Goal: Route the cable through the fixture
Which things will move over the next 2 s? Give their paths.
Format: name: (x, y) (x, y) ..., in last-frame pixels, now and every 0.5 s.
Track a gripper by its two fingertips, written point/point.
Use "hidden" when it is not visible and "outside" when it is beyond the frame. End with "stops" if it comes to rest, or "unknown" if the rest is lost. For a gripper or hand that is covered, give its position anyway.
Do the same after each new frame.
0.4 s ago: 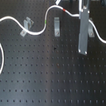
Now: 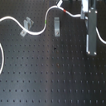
robot gripper: (82, 19)/(82, 15) (86, 19)/(86, 15) (85, 19)/(85, 16) (79, 21)/(79, 18) (75, 23)/(75, 19)

